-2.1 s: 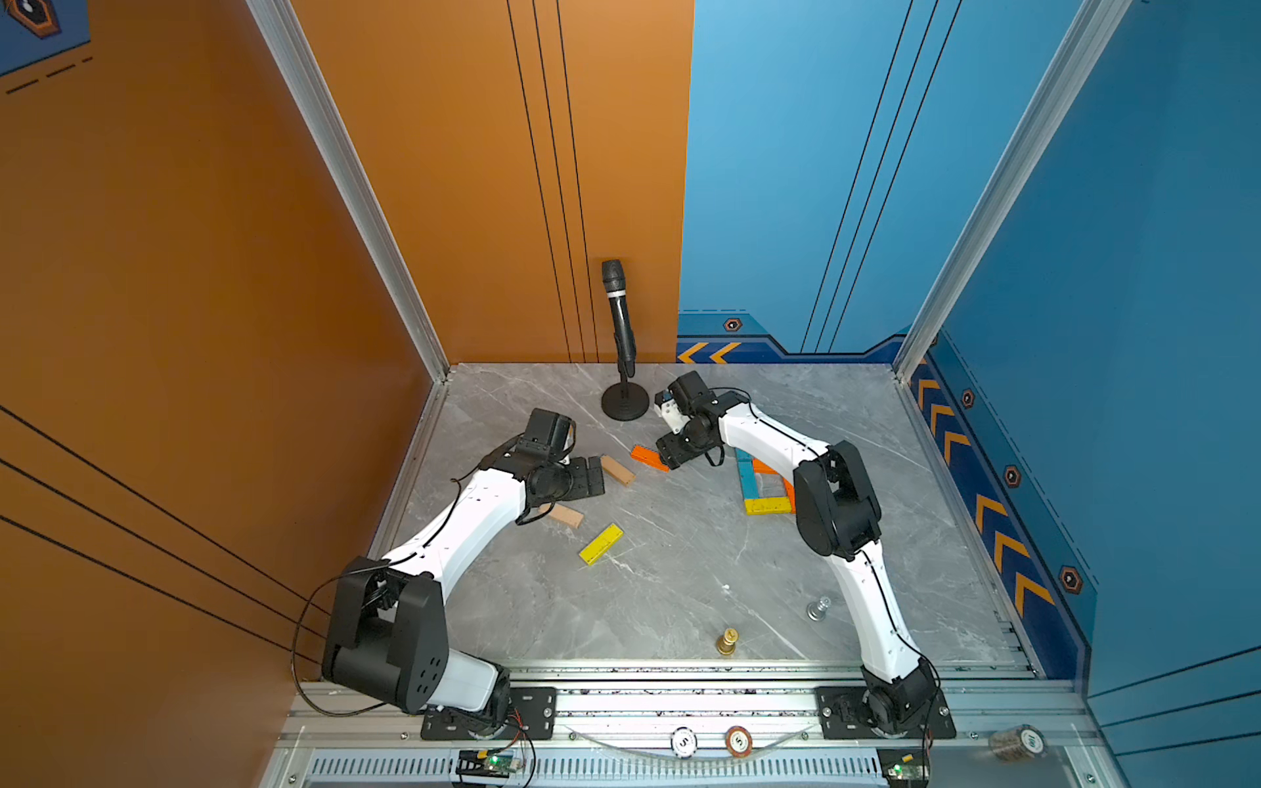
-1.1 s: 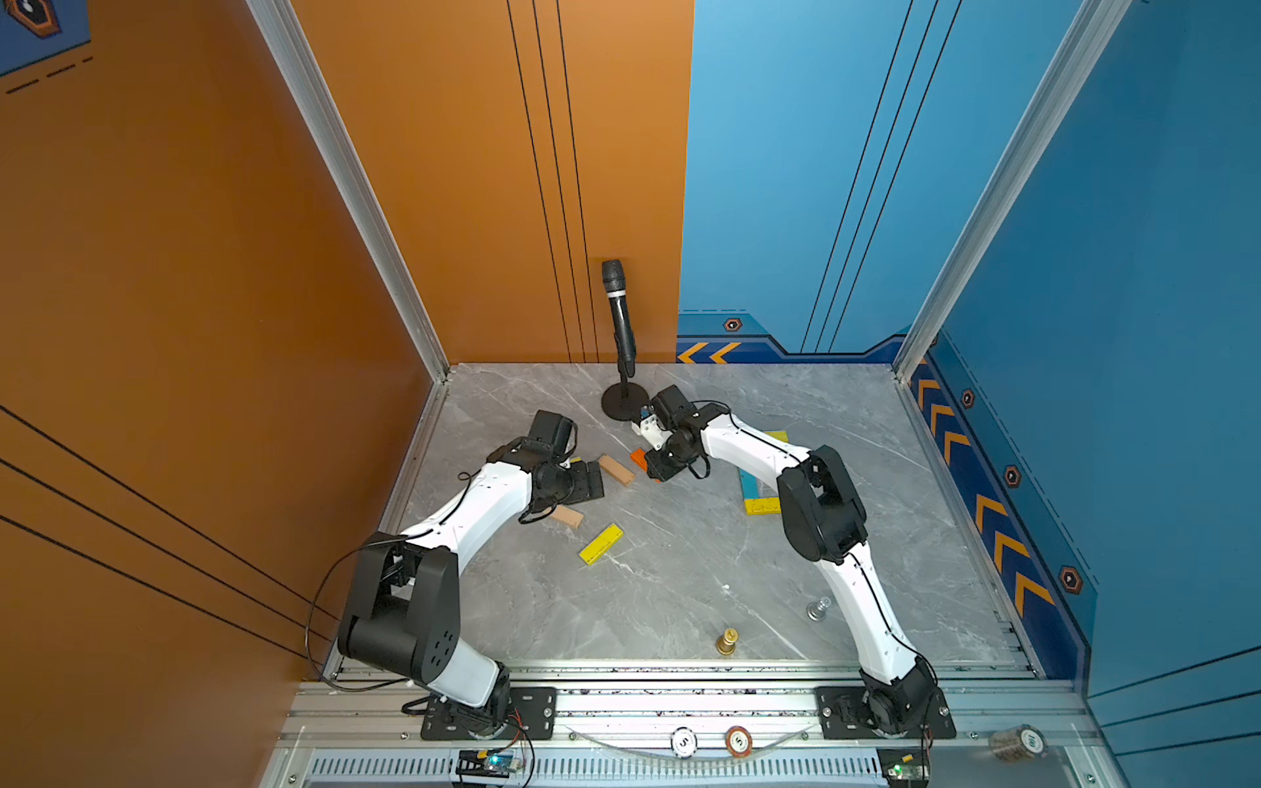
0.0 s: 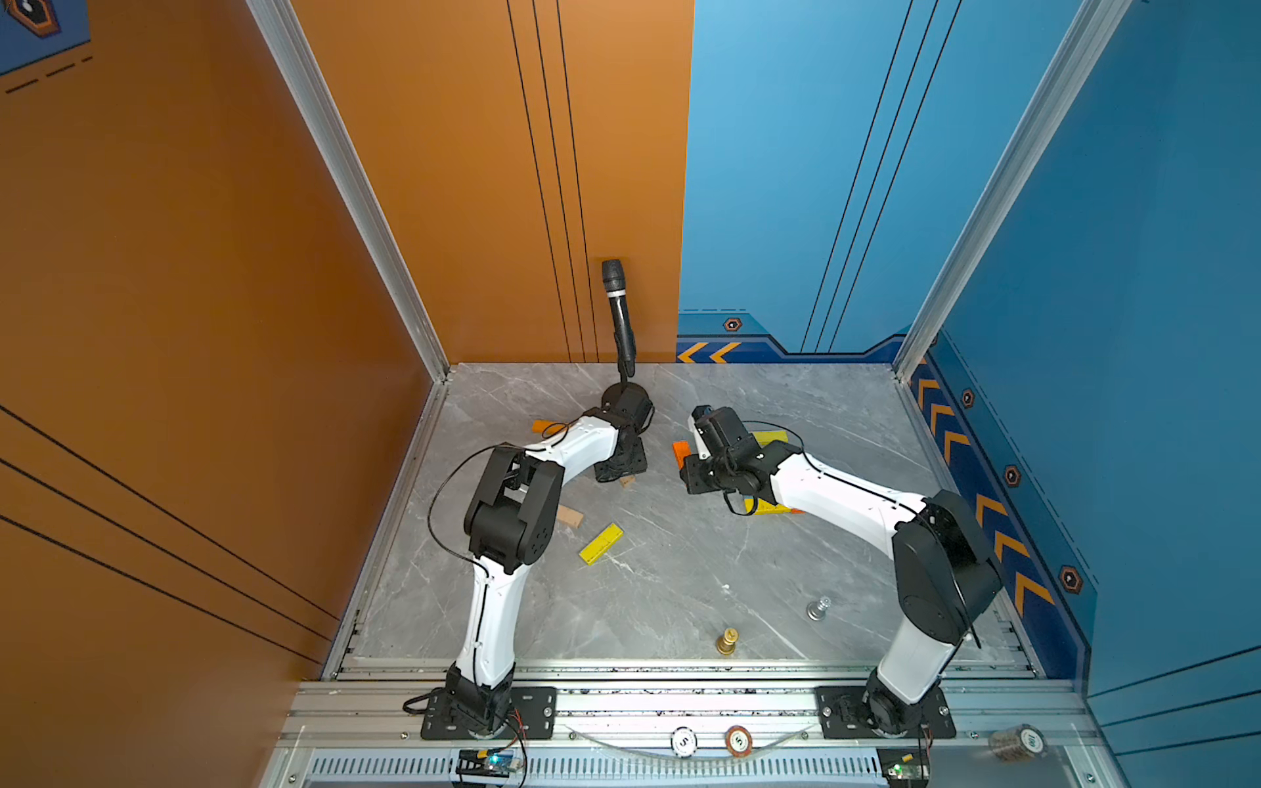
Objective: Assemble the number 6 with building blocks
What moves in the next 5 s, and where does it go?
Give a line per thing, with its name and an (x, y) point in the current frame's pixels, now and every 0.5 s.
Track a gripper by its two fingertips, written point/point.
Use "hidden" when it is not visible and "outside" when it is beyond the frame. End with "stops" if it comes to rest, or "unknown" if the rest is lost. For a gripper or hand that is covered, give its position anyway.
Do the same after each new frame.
red-orange block: (684, 457) (679, 452) (672, 470) (658, 472) stops
robot's left gripper: (611, 472)/(633, 467) (620, 481)/(637, 481) (604, 477)/(630, 471) (591, 479)/(618, 469) (590, 477)/(618, 469) (586, 464)/(614, 458) (592, 462)/(620, 458) (594, 462)/(622, 458) (596, 464)/(623, 459) (579, 453)/(609, 445) (544, 525)/(580, 511)
robot's right gripper: (684, 474)/(695, 472) (683, 466)/(693, 462) (677, 484)/(685, 478) (663, 484)/(673, 471) (681, 474)/(694, 464) (678, 495)/(689, 492) (672, 484)/(686, 481) (669, 474)/(684, 470) (664, 475)/(680, 470) (666, 460)/(687, 455) (661, 504)/(682, 497)

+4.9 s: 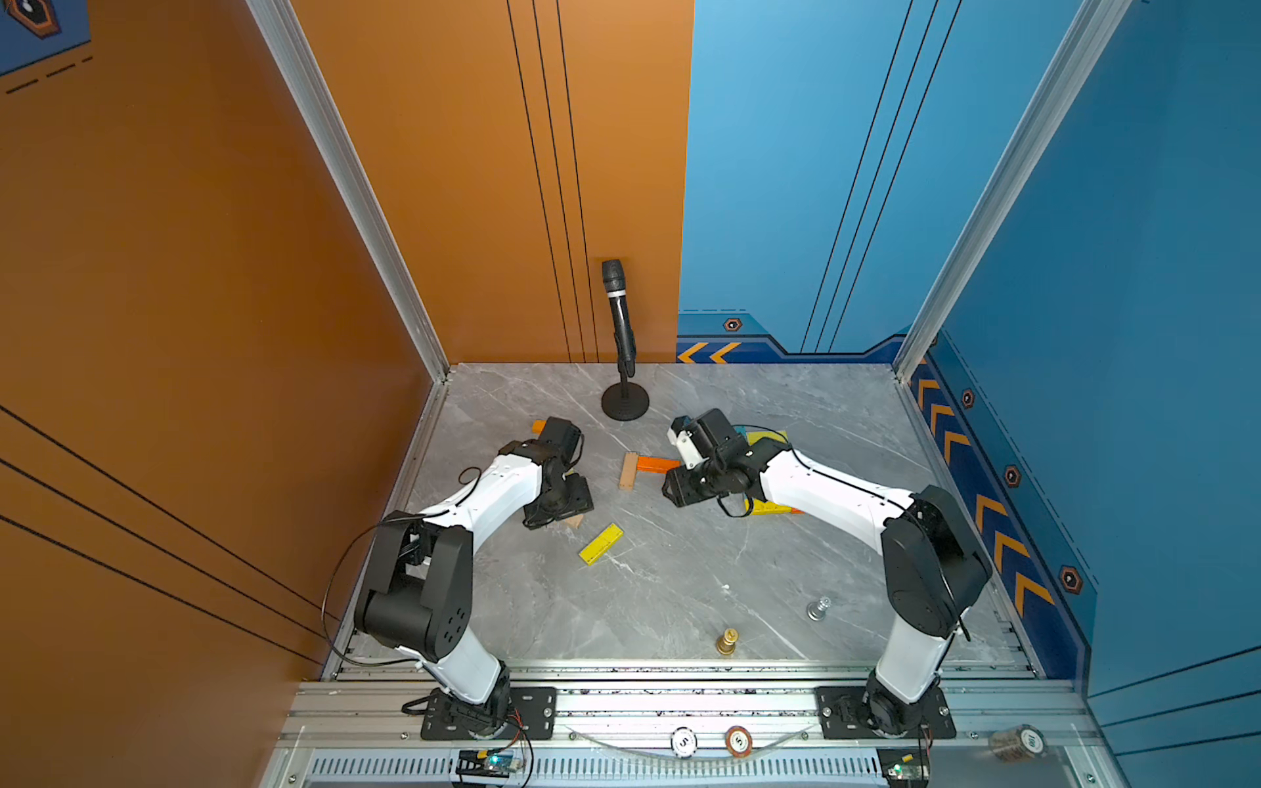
plain wooden block: (562, 514) (562, 514) (574, 517) (608, 527) (613, 521) (617, 515) stops
robot's left gripper: (547, 519)/(583, 507) (547, 521)/(577, 501) (569, 516)/(582, 511) (608, 524)/(621, 524) (615, 516)/(627, 517) (613, 511)/(626, 512) (615, 508)/(629, 509) (612, 508)/(636, 510) (584, 469)/(629, 467) (581, 479)/(625, 482) (582, 478)/(625, 481)
robot's right gripper: (665, 491)/(686, 485) (658, 506)/(679, 498) (670, 505)/(692, 497) (681, 496)/(703, 490) (683, 498)/(704, 492) (685, 496)/(706, 490) (684, 495)/(706, 490) (687, 491)/(709, 486) (750, 429)/(773, 432) (760, 443)/(782, 445) (760, 449)/(782, 450)

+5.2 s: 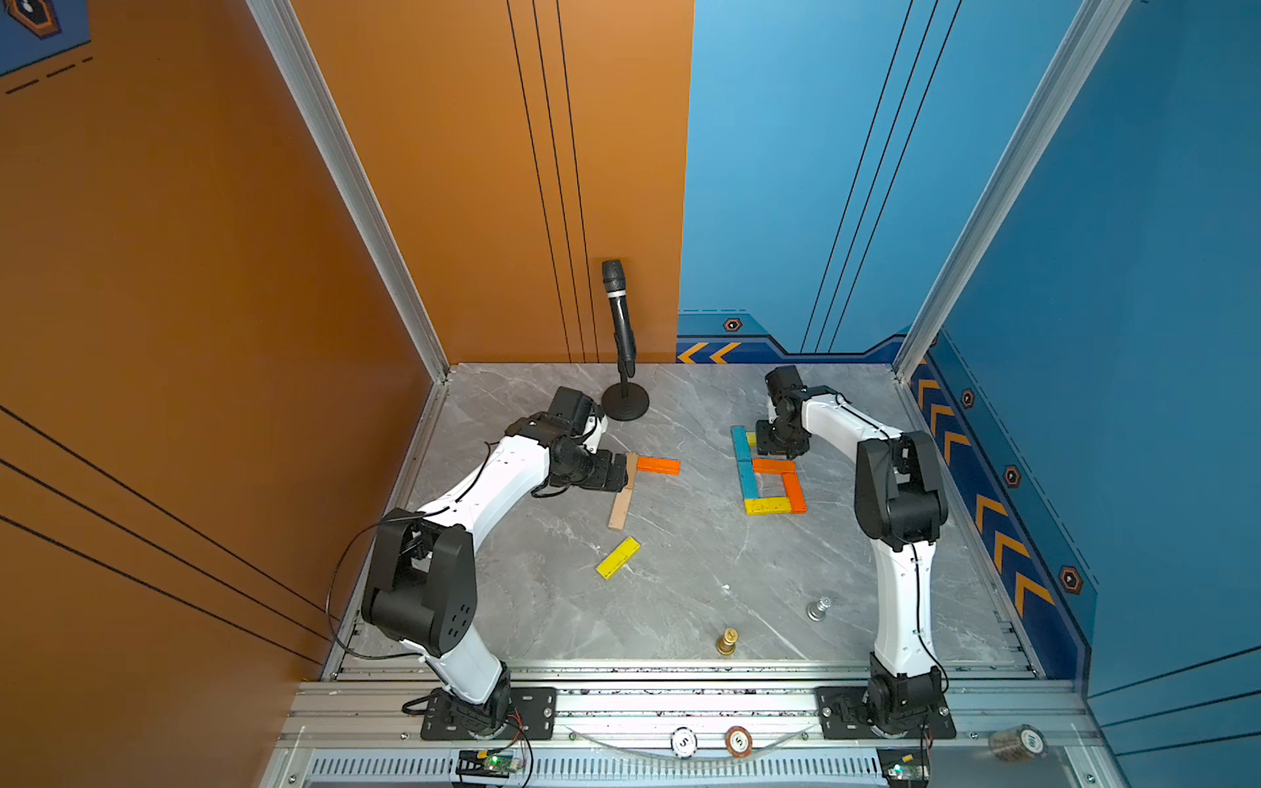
robot's left gripper: (583, 478)/(625, 481) (583, 477)/(625, 480) (584, 477)/(626, 480) (585, 477)/(627, 480) (586, 477)/(628, 480) (587, 478)/(629, 481) (588, 478)/(629, 481) (588, 479)/(629, 481) (596, 492)/(640, 497) (585, 541)/(624, 544) (598, 569)/(629, 575)
robot's right gripper: (760, 449)/(782, 450) (759, 447)/(781, 448) (758, 444)/(779, 444) (756, 440)/(778, 441) (765, 434)/(787, 435) (762, 454)/(781, 455) (757, 454)/(775, 454) (757, 432)/(778, 432) (743, 477)/(766, 477) (711, 503)/(734, 502) (712, 495)/(735, 493)

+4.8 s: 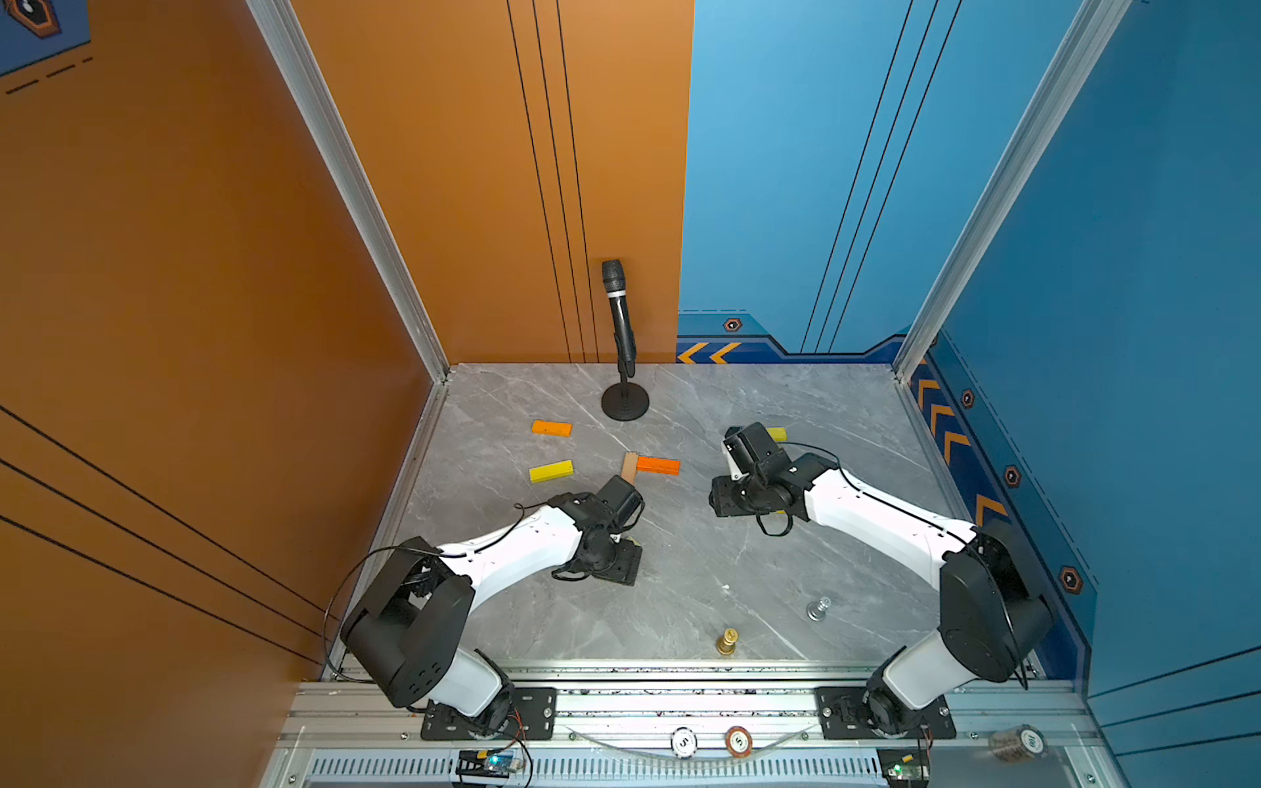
robot's left gripper: (592, 565)/(631, 573) (627, 568)/(655, 573) (654, 535)/(691, 531) (555, 515)/(601, 498) (530, 511)/(577, 496) stops
robot's right gripper: (711, 500)/(733, 499) (729, 487)/(752, 488) (737, 489)/(762, 489) (682, 545)/(709, 539) (642, 553)/(672, 554) (638, 559)/(666, 560) (634, 535)/(661, 540) (635, 517)/(661, 522) (636, 515)/(662, 520) stops

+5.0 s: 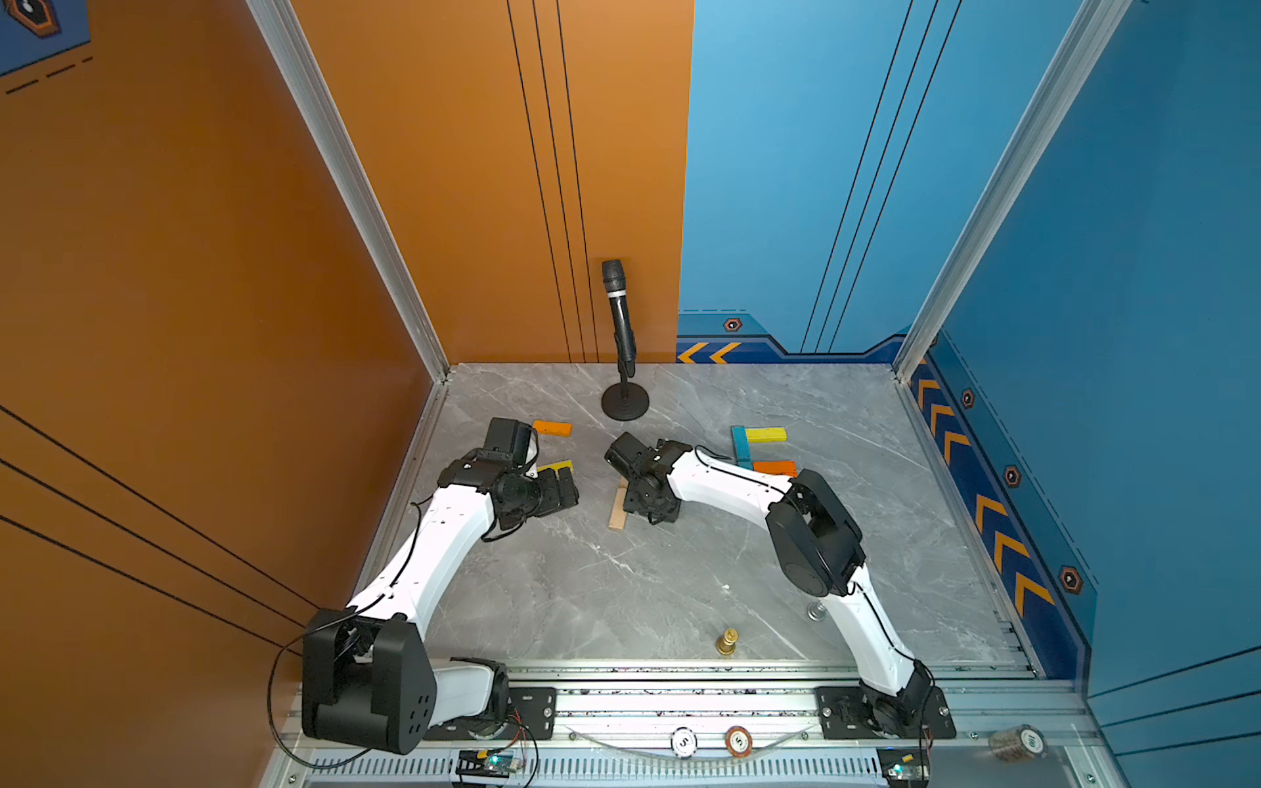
robot's left gripper: (531, 512)/(576, 495) (532, 511)/(577, 494) (527, 520)/(573, 504) (523, 522)/(569, 508) (522, 521)/(569, 507) (522, 521)/(569, 507) (521, 513)/(568, 498) (526, 477)/(570, 468) (534, 462)/(575, 464) (543, 484)/(583, 483) (551, 493)/(566, 493)
robot's right gripper: (637, 505)/(663, 511) (647, 477)/(674, 484) (687, 495)/(712, 493) (685, 504)/(712, 499) (683, 504)/(712, 500) (680, 504)/(711, 500) (679, 500)/(711, 495) (684, 470)/(720, 465) stops

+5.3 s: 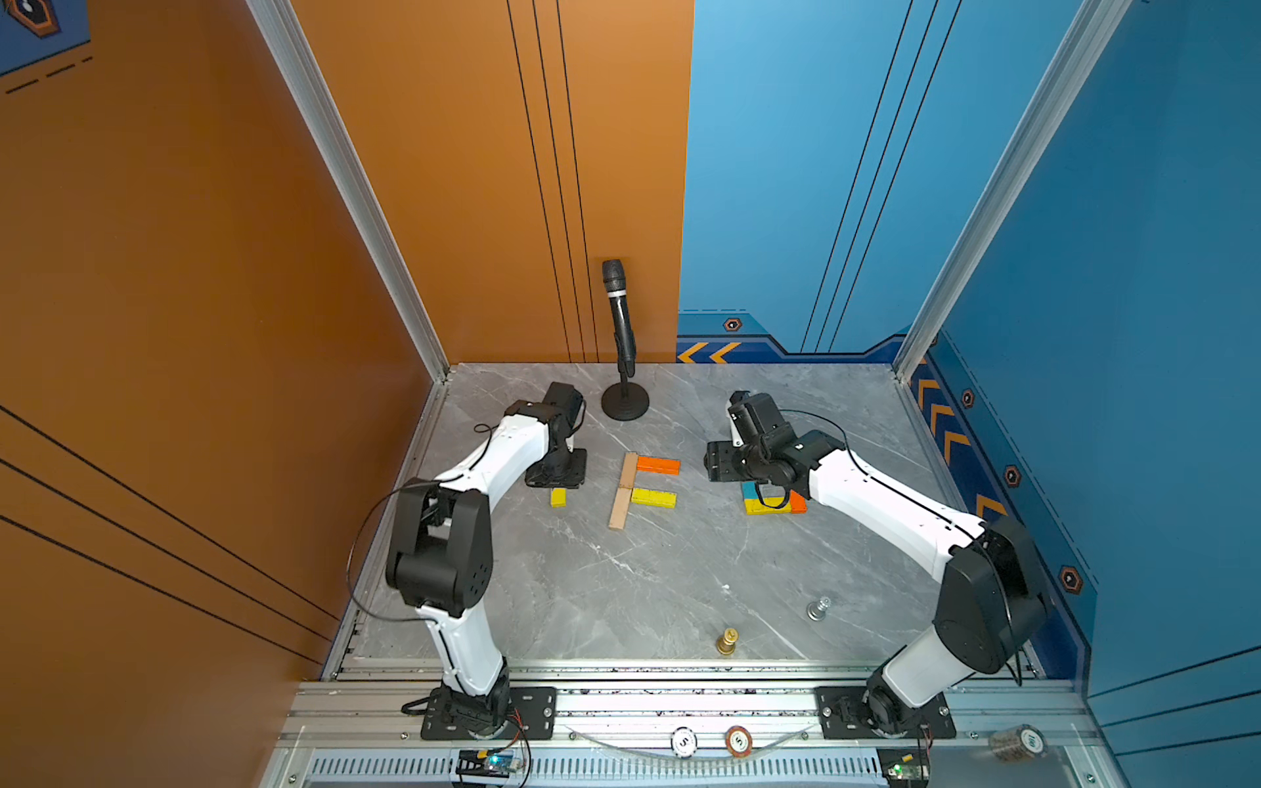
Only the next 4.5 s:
yellow block: (560, 489) hidden hidden (560, 489) (562, 490) (573, 489) (618, 509) (657, 538) stops
robot's left gripper: (558, 485)/(575, 485) (586, 521)/(615, 524) (527, 499)/(569, 492) (539, 495)/(573, 488) (554, 488)/(568, 485) (566, 487)/(579, 485) (622, 501)/(636, 501) (655, 542)/(669, 544) stops
robot's right gripper: (706, 461)/(741, 460) (742, 461)/(777, 466) (711, 474)/(746, 475) (700, 476)/(735, 475) (703, 474)/(737, 473) (720, 469)/(754, 472) (744, 469)/(777, 476) stops

